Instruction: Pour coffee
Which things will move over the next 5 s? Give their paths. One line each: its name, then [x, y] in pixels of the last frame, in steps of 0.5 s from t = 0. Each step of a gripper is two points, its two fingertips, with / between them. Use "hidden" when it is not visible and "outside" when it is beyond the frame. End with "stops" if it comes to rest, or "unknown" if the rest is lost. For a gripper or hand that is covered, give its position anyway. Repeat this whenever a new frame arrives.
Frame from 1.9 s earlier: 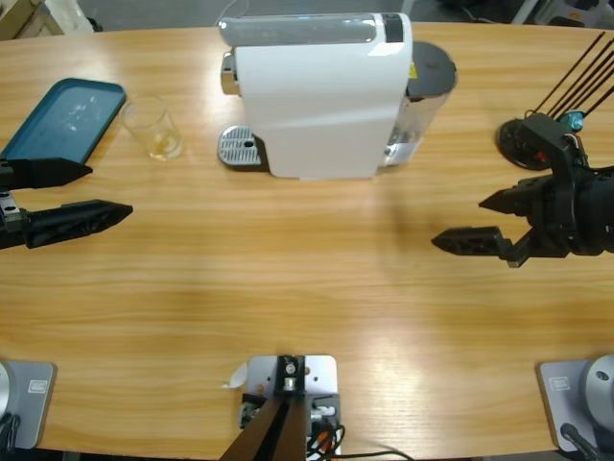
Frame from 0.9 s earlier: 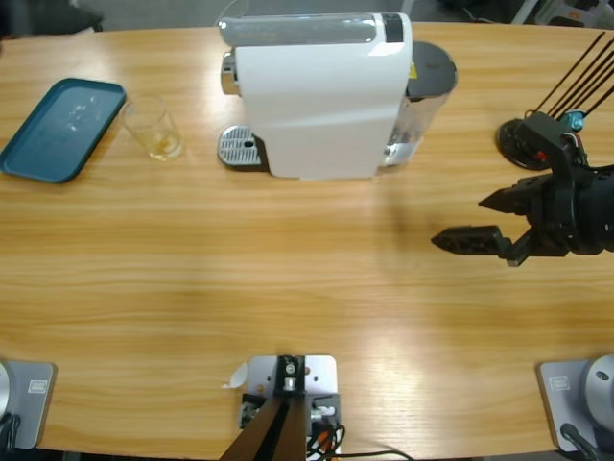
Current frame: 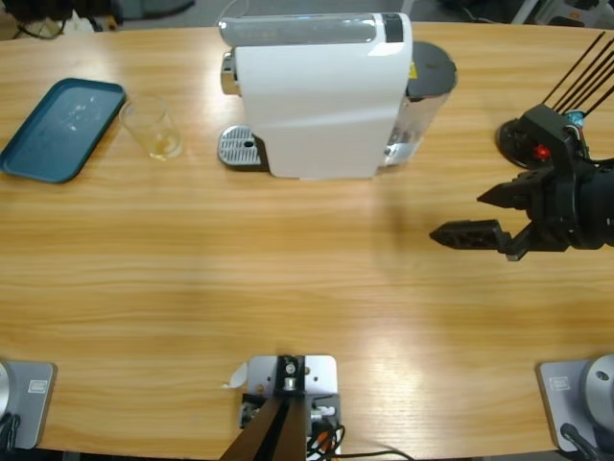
silver coffee machine lever: [297, 30] [297, 30] [297, 30] [297, 30] [297, 28] [302, 17] [329, 6] [363, 6] stops
robot's left gripper: outside [188, 27]/outside [199, 13]/outside [201, 18]/[201, 18] [200, 11]/[200, 11] outside outside outside outside/[9, 37] outside outside/[19, 135]
robot's right gripper: [454, 229]/[499, 194] [454, 229]/[499, 194] [454, 229]/[499, 194] [454, 229]/[499, 194] [454, 229]/[499, 194] [454, 229]/[499, 194] [454, 228]/[499, 193] [454, 228]/[499, 193] [459, 222]/[505, 189] [502, 178]/[560, 148] [549, 151]/outside

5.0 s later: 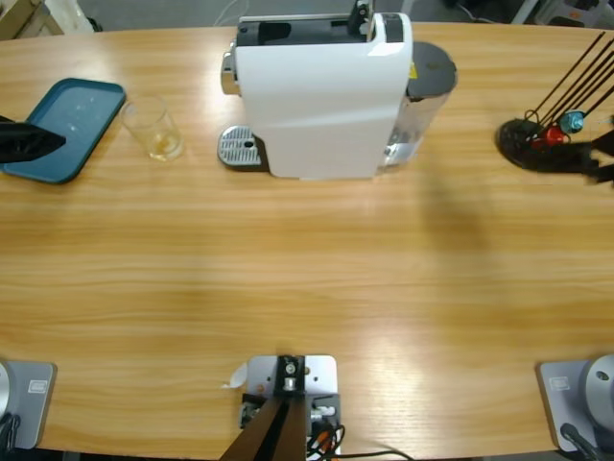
blue coffee capsule: [571, 121] [571, 121] [571, 121] hidden hidden hidden hidden hidden hidden [588, 103] [610, 86]
robot's left gripper: outside/[19, 135] outside/[13, 153] outside outside outside outside outside outside outside stops
robot's right gripper: [549, 151]/outside [602, 111]/outside [578, 111]/outside [568, 119]/outside [567, 124]/[610, 130] [573, 121]/[607, 125] [576, 120]/[598, 123] [586, 119]/[589, 119] [587, 120]/[587, 120] [612, 102]/[612, 102] outside

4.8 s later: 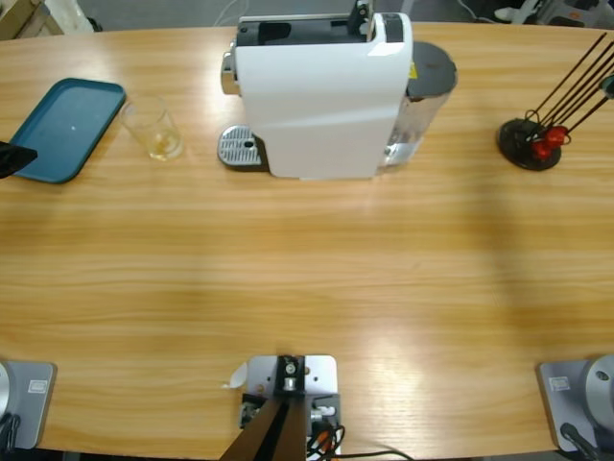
blue coffee capsule: [610, 86] hidden hidden hidden [289, 38] [271, 31] [257, 26] [256, 27] hidden hidden hidden
robot's left gripper: outside outside outside outside/[1, 173] outside/[3, 173] outside/[9, 183] stops
robot's right gripper: outside outside outside [463, 33]/[463, 33] [286, 40]/[286, 40] outside outside outside [281, 10]/[281, 10] [276, 54]/outside [283, 17]/outside

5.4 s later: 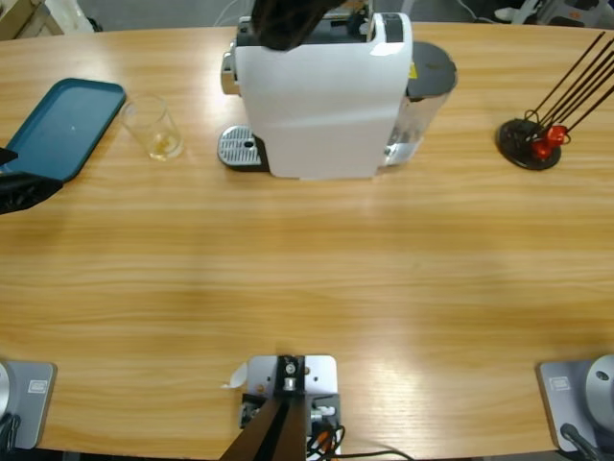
silver coffee machine lever: [363, 6] [363, 6] [363, 6] [363, 6] [363, 6] [362, 6] [354, 4] [342, 4] hidden hidden hidden
robot's right gripper: [298, 10]/outside outside outside outside outside outside outside outside outside [264, 9]/[264, 9] [253, 32]/[253, 32]

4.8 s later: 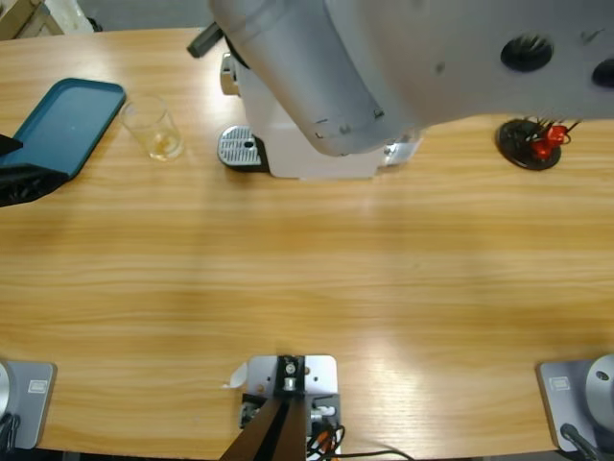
clear glass cup: [153, 128] [153, 128] [153, 128] [153, 128] [153, 128] [153, 128] [153, 128] [153, 128] [154, 128] [161, 113] [182, 108]
robot's left gripper: outside/[18, 177] outside/[21, 180] outside/[22, 182] outside [16, 109]/[59, 114] [86, 119]/[135, 125] [93, 115]/[144, 121] [119, 113]/[166, 118] [135, 114]/[157, 116] [143, 97]/[163, 105] [162, 86]/[179, 98]
robot's right gripper: [256, 26]/[256, 26] [262, 33]/[262, 33] [279, 85]/[350, 27] [402, 191]/[470, 135] [448, 225]/[511, 174] [449, 229]/[510, 180] [448, 228]/[510, 179] [447, 230]/[508, 181] [449, 226]/[510, 179] [449, 223]/[510, 177] [451, 219]/[511, 172]

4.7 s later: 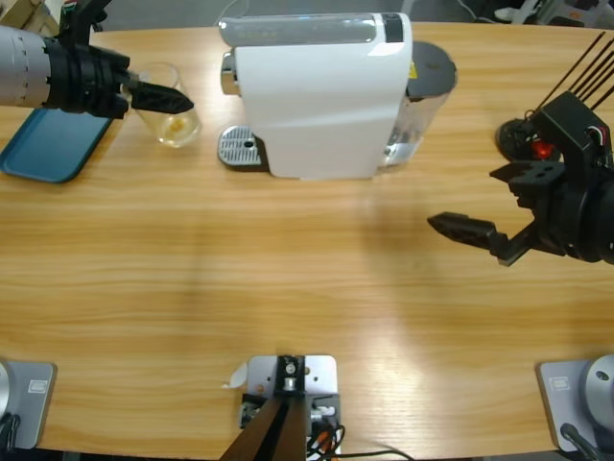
clear glass cup: [165, 105] [193, 111] [221, 117] [228, 122] stops
robot's left gripper: [144, 80]/[163, 90] [177, 103]/[194, 116] [211, 95]/[227, 106] [213, 95]/[248, 120] [193, 121]/[226, 148] [70, 118]/[104, 147] [4, 142]/[31, 172] [8, 141]/[35, 171] [16, 141]/[44, 169] [19, 141]/[48, 169] [22, 142]/[51, 169]
robot's right gripper: [452, 217]/[512, 172] [455, 217]/[514, 170] [459, 220]/[518, 173] [460, 220]/[519, 173] [459, 221]/[518, 174] [479, 201]/[495, 188] [507, 35]/[507, 35] outside outside outside outside

